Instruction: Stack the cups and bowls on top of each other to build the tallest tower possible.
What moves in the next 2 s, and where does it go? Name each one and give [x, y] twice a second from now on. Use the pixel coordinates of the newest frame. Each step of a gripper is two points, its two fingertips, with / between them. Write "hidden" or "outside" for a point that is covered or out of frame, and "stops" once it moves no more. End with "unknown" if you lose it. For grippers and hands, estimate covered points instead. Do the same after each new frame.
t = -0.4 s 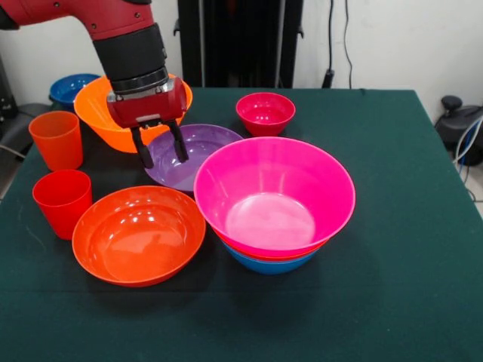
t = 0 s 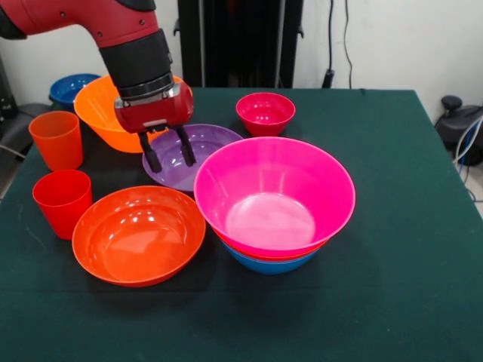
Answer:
gripper: [189, 165]/[164, 169] [186, 165]/[161, 170] [165, 155]/[138, 159] [158, 154]/[131, 158] [172, 159]/[145, 164]

